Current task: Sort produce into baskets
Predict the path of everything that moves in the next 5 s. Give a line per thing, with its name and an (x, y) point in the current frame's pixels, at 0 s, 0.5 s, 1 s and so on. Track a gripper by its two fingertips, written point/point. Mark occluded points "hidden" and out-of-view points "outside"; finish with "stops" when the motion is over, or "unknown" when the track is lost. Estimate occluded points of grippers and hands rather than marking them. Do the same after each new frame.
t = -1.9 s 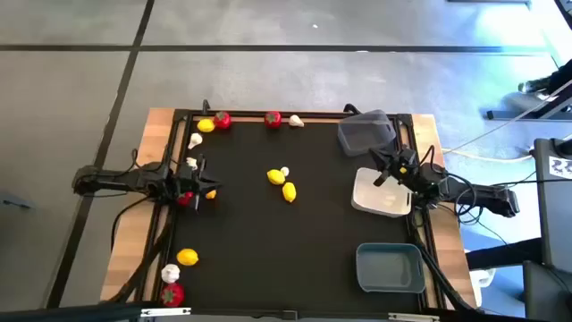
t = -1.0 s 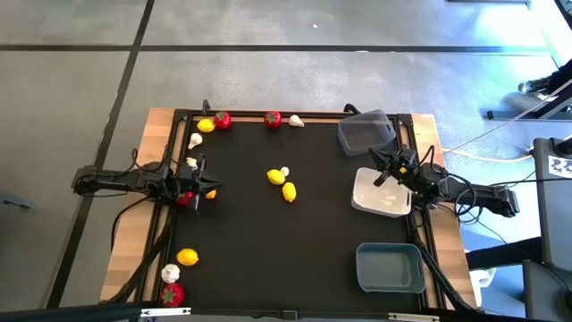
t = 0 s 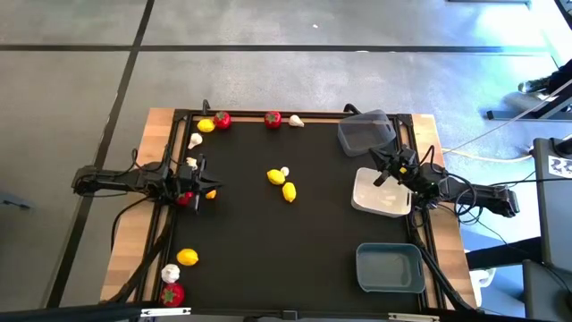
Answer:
left gripper: (223, 182)/(223, 185) (218, 170)/(219, 173) (214, 158)/(216, 161) (220, 153)/(222, 156) (230, 150)/(231, 153) (246, 150)/(246, 154) (258, 147)/(257, 158) (266, 149)/(264, 167) (273, 157)/(275, 175) (275, 164)/(278, 178) (276, 168)/(273, 181)

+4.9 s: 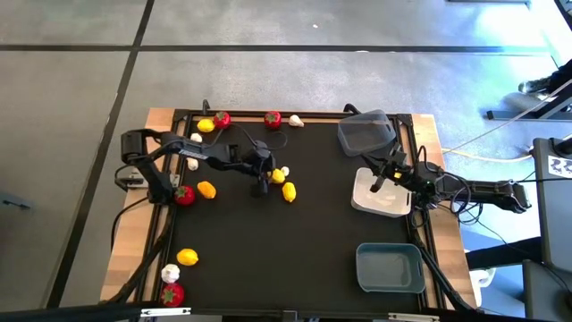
yellow lemon: (276, 176) (277, 173) (277, 170) (278, 166) (287, 164) (295, 162) stops
left gripper: (275, 168)/(273, 182) (276, 165)/(274, 178) (278, 162)/(275, 175) (279, 159)/(276, 172) (287, 158)/(287, 171) (294, 156)/(295, 170) stops
right gripper: (362, 153)/(360, 156) (361, 153)/(359, 159) (361, 154)/(358, 162) (360, 154)/(357, 165) (352, 152)/(350, 166) (339, 152)/(337, 168) (312, 157)/(310, 173) (302, 154)/(300, 170) (299, 154)/(297, 170) (295, 155)/(294, 169) (294, 157)/(292, 170)

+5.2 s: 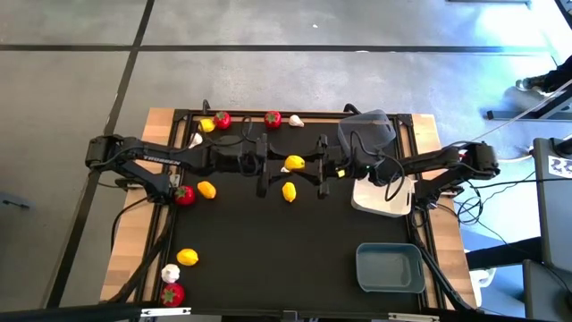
yellow lemon: (294, 164) (318, 147) (342, 130) (355, 125) hidden hidden hidden hidden hidden hidden (352, 133)
right gripper: (293, 158)/(291, 170) (318, 142)/(315, 153) (342, 125)/(338, 136) (357, 121)/(351, 131) (357, 125)/(351, 137) (358, 126)/(351, 140) (358, 125)/(349, 141) (351, 125)/(343, 141) (327, 134)/(320, 149) (314, 149)/(309, 165) (302, 162)/(299, 179)

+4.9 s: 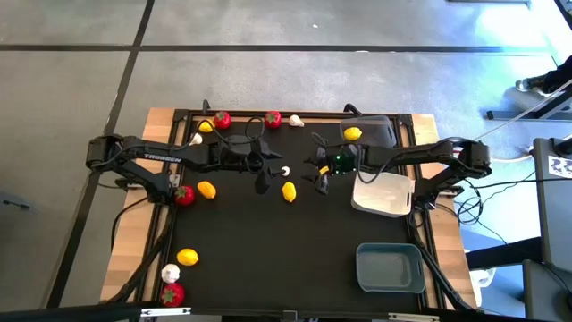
yellow lemon: (289, 191) (289, 191) (289, 191) (288, 192) (288, 192) (289, 191) (291, 189) (299, 184) (307, 182) (310, 180) (311, 178)
right gripper: (303, 161)/(300, 177) (297, 167)/(294, 185) (291, 174)/(288, 193) (289, 179)/(286, 196) (289, 182)/(286, 195) (289, 182)/(287, 193) (290, 181)/(289, 190) (299, 177)/(297, 186) (307, 174)/(305, 183) (311, 173)/(307, 182) (312, 171)/(307, 182)

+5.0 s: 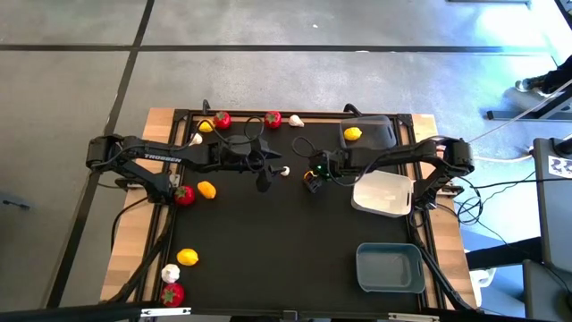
yellow lemon: (311, 178) (311, 177) (310, 174) (309, 173) (310, 170) (314, 166) (329, 151) hidden hidden hidden hidden
right gripper: (312, 171)/(307, 182) (312, 170)/(308, 182) (311, 168)/(308, 180) (310, 167)/(307, 179) (311, 164)/(309, 177) (314, 160)/(313, 174) (330, 145)/(327, 158) (352, 133)/(349, 146) (365, 133)/(358, 145) (362, 137)/(356, 148) (363, 136)/(354, 150)

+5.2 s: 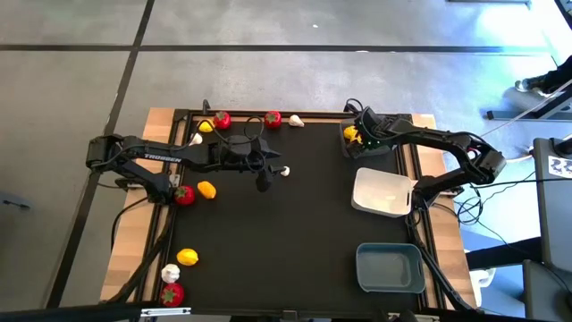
left gripper: (284, 155)/(286, 169) (284, 155)/(286, 169) (282, 157)/(283, 173) (282, 165)/(283, 181) (282, 173)/(283, 189) (283, 174)/(284, 191) (283, 165)/(284, 181) (285, 165)/(285, 177) (285, 166)/(285, 175) (288, 167)/(288, 176) (294, 171)/(294, 180)
right gripper: (364, 135)/(354, 150) (361, 131)/(351, 147) (341, 148)/(334, 166) (328, 172)/(324, 190) (316, 196)/(315, 214) (316, 196)/(315, 214) (316, 196)/(315, 214) (316, 195)/(315, 213) (316, 194)/(314, 212) (315, 191)/(313, 209) (313, 185)/(311, 204)

